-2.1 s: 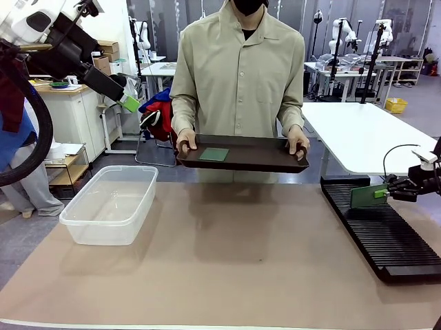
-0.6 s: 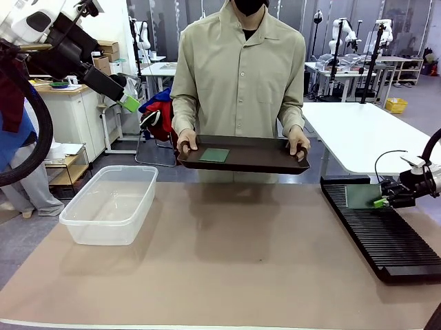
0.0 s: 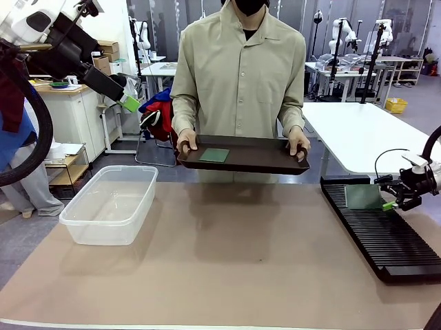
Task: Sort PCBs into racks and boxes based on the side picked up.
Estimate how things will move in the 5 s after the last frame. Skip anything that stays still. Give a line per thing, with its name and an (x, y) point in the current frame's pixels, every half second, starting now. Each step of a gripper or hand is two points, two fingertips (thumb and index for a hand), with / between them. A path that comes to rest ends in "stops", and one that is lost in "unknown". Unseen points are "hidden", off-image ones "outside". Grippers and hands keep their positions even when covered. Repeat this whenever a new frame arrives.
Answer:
robot's right gripper: (367, 194)/(382, 208) (368, 193)/(386, 209) (370, 196)/(391, 213) (371, 197)/(392, 214) (373, 190)/(395, 208) (371, 179)/(392, 198) (372, 170)/(389, 191) (374, 169)/(390, 190) (374, 170)/(390, 191) (376, 161)/(392, 181) (383, 133)/(394, 153)

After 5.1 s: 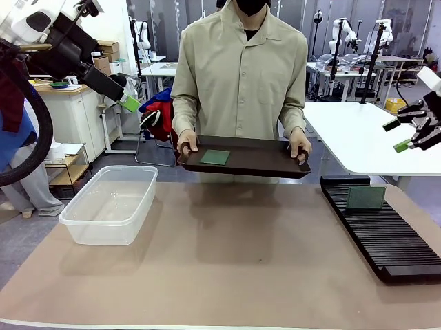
green circuit board: (215, 157) (214, 157) (214, 157) (214, 157) (212, 156) (212, 156) (210, 157) (212, 156) (216, 154) (222, 149) (225, 140)
hand on the left: (195, 151)/(183, 155) (194, 151)/(182, 155) (194, 151)/(182, 155) (194, 150)/(181, 155) (192, 150)/(180, 155) (192, 149)/(179, 154) (184, 144)/(172, 153) (211, 147)/(188, 153) (220, 147)/(198, 151) (218, 142)/(205, 144) (218, 131)/(212, 133)
hand on the right: (294, 157)/(301, 163) (293, 157)/(300, 162) (292, 157)/(300, 162) (290, 156)/(299, 161) (289, 155)/(298, 161) (288, 153)/(297, 160) (286, 151)/(296, 157) stops
robot's right gripper: (385, 130)/(394, 149) (390, 123)/(395, 138) (386, 121)/(391, 134) (393, 107)/(395, 117) (406, 109)/(406, 118) stops

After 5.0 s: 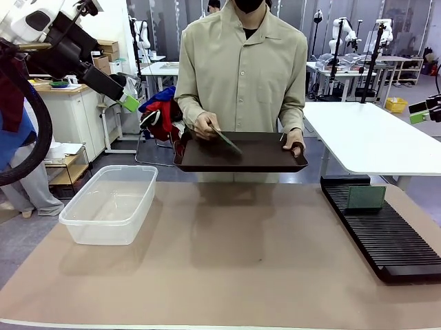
green circuit board: (225, 140) (201, 129) (177, 119) (163, 113) (168, 115) (183, 119) stops
dark brown tray: (240, 152) (233, 150) (226, 148) (224, 146) (230, 147) (242, 151) (246, 151) stops
hand on the left: (218, 131)/(212, 133) (197, 122)/(189, 127) (177, 113)/(167, 121) (164, 108)/(154, 118) (168, 110)/(158, 119) (182, 112)/(172, 122) stops
hand on the right: (285, 148)/(296, 155) (278, 145)/(288, 153) (271, 143)/(281, 150) (268, 142)/(279, 149) (274, 144)/(285, 151) (287, 148)/(298, 156) (290, 149)/(302, 157) stops
robot's left gripper: (136, 109)/(122, 98) (136, 109)/(122, 98) (136, 109)/(122, 98) (136, 109)/(122, 98) (136, 109)/(122, 98) (136, 109)/(122, 99) (134, 94)/(120, 106) (135, 104)/(121, 125) (138, 99)/(123, 122) (152, 92)/(142, 120) (167, 96)/(159, 124)

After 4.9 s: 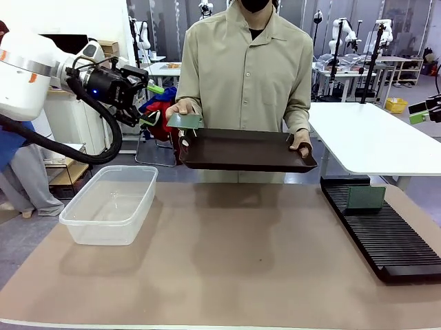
green circuit board: (184, 121) (181, 122) (178, 122) (176, 121) (174, 120) stops
dark brown tray: (247, 151) (247, 151) (247, 151) (245, 153) (245, 155) (244, 154) (243, 152) (243, 150) (237, 147) (236, 147) (248, 153)
hand on the left: (183, 113)/(172, 124) (181, 114)/(171, 124) (180, 115)/(170, 124) (179, 113)/(169, 122) (178, 111)/(169, 120) (177, 109)/(168, 119) (177, 109)/(168, 119) (172, 123)/(162, 132) (182, 142)/(173, 150) (179, 146)/(170, 153) (194, 148)/(182, 152)
hand on the right: (291, 148)/(304, 157) (291, 148)/(304, 157) (291, 149)/(304, 158) (290, 151)/(302, 159) (291, 152)/(303, 160) (290, 151)/(302, 160) (289, 150)/(301, 159) (289, 148)/(301, 156) (283, 145)/(294, 153) (278, 143)/(289, 149) (292, 151)/(303, 159)
robot's left gripper: (164, 95)/(156, 123) (173, 94)/(170, 123) (177, 97)/(174, 126) (181, 106)/(179, 121) (178, 116)/(178, 119) stops

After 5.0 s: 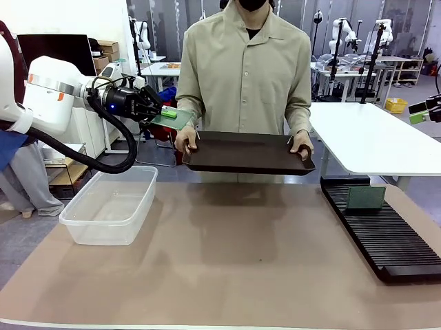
green circuit board: (172, 118) (165, 126) (145, 149) (141, 163) (138, 167) (127, 182) (125, 195) (130, 199) (126, 202) (123, 206) (123, 210)
robot's left gripper: (177, 117)/(177, 119) (168, 127)/(167, 129) (148, 150)/(147, 151) (145, 162)/(144, 162) (143, 165)/(142, 166) (126, 181)/(125, 182) (127, 193)/(126, 194) (132, 198)/(131, 199) (130, 200)/(124, 203) (128, 191)/(110, 197) (129, 175)/(104, 181)

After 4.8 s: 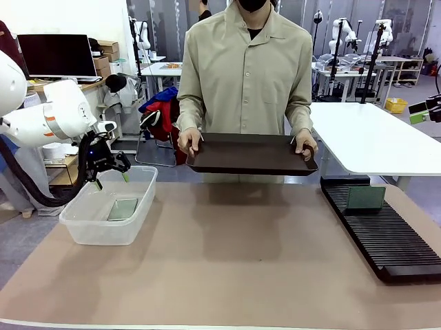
robot's left gripper: (127, 181)/(102, 188) (132, 171)/(106, 178) (131, 174)/(105, 181) (124, 162)/(99, 164) (114, 140)/(94, 137) (104, 126)/(95, 118) (105, 118)/(100, 110) (106, 118)/(101, 110) (109, 110)/(106, 101) stops

